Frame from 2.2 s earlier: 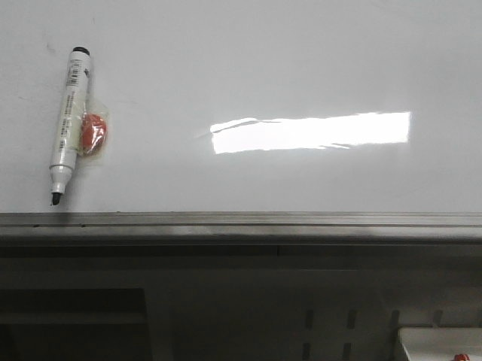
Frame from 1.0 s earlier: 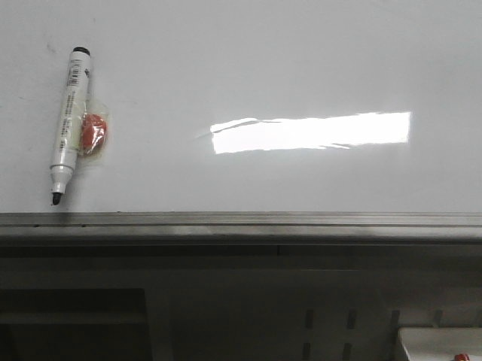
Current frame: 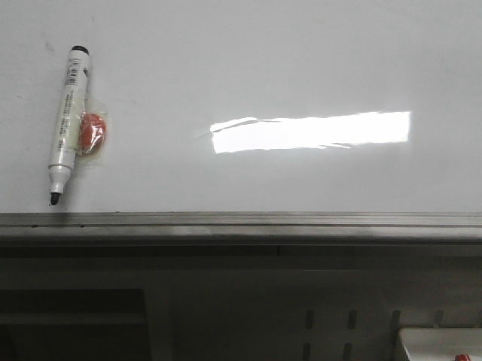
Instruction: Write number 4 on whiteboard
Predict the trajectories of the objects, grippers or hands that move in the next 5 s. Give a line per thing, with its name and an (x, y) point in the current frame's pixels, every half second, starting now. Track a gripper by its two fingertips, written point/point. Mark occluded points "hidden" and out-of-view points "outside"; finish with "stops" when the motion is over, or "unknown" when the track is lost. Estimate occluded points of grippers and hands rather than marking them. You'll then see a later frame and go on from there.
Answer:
white marker with taped red magnet: (73, 124) (73, 124) (73, 124) (73, 124) (76, 124) (92, 110) (111, 56) (123, 46) (123, 46) (151, 27) (198, 2)
robot's left gripper: outside outside outside (40, 92)/(83, 92) (69, 138)/(111, 141) (91, 156)/(100, 157) (123, 67)/(129, 78) (137, 53)/(143, 67) (138, 55)/(143, 69) (68, 32)/(98, 61) outside/(3, 21)

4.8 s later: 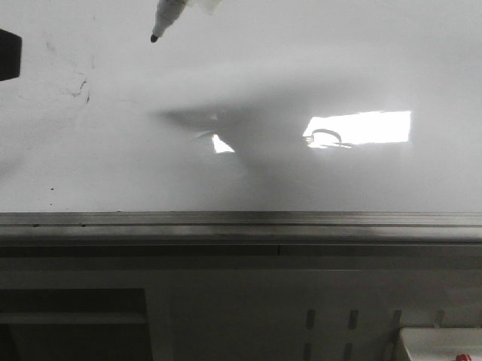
white marker with taped red magnet: (197, 0) (200, 4) (219, 47) (224, 13) (225, 55) (176, 81) (120, 94) (120, 81) (42, 95) (38, 100) (44, 114)
robot's left gripper: outside/(32, 29) outside outside outside outside (12, 32)/(45, 63) (126, 118)/(153, 148) (138, 121)/(146, 130) (77, 138)/(87, 134) (70, 139)/(80, 135) (54, 139)/(97, 120)
robot's right gripper: outside outside (228, 12)/(240, 13) outside (241, 4)/(252, 4) (178, 37)/(193, 36) (119, 43)/(137, 42) (109, 33)/(134, 33) outside outside outside

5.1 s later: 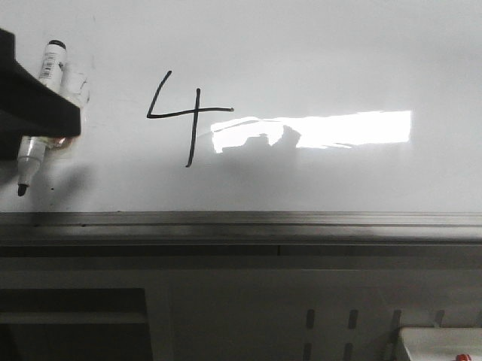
robot's left gripper: (50, 123)/(92, 103) outside outside outside outside outside outside stops

